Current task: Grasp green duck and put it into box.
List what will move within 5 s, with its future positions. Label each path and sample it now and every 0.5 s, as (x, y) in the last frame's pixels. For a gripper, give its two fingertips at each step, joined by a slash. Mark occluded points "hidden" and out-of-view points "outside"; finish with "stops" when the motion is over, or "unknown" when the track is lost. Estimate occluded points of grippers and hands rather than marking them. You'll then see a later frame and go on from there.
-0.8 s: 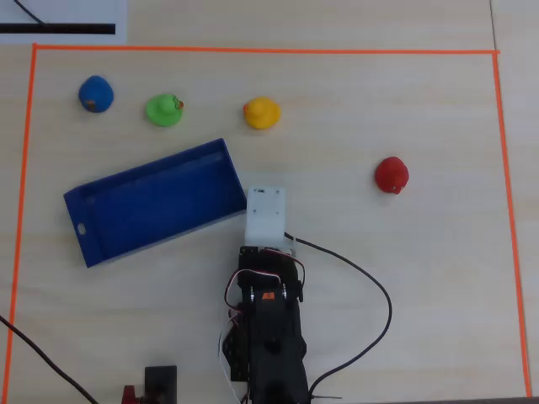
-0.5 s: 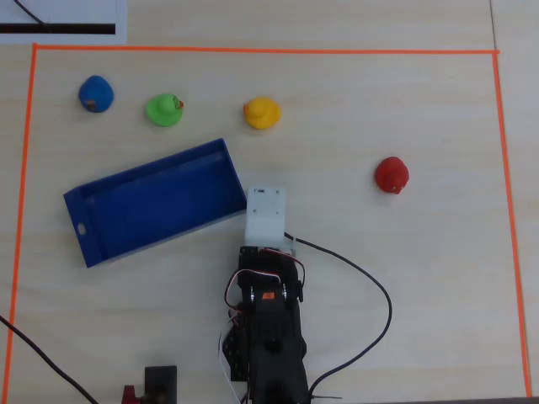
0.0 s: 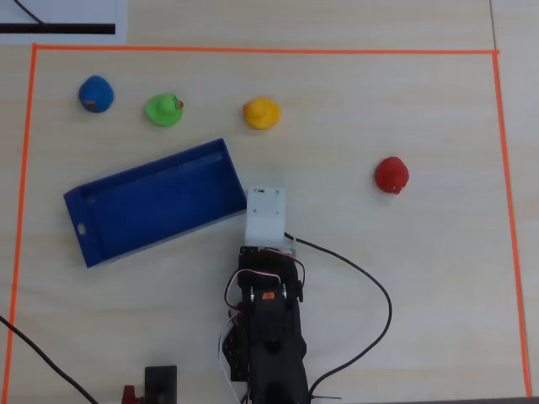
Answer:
green rubber duck: (164, 110) (164, 110) (164, 110) (164, 110) (164, 110) (164, 110) (164, 110) (164, 110) (162, 108) (161, 105) (151, 119)
gripper: (263, 251)/(261, 251) (263, 251)/(261, 251) (263, 251)/(261, 251) (263, 251)/(261, 251) (266, 250)/(266, 250) (248, 200)/(217, 194) (177, 125)/(141, 119) (195, 107)/(163, 99) (184, 112)/(153, 103) (180, 113)/(173, 110) (166, 117)/(158, 114)

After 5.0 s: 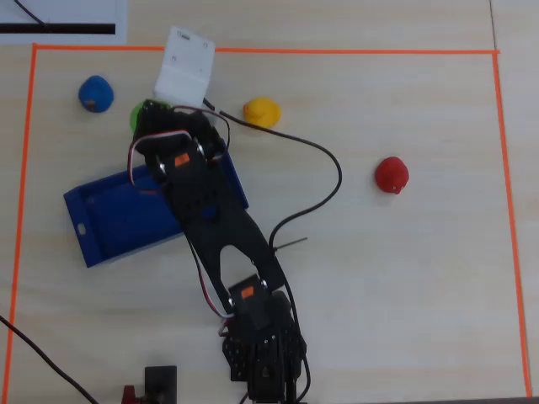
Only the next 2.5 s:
green rubber duck: (151, 119) (170, 170) (186, 210) stops
gripper: (166, 117)/(158, 114) (195, 192)/(188, 190) (216, 176)/(188, 166) (258, 175)/(258, 175) (264, 203)/(264, 203) (265, 238)/(265, 238)

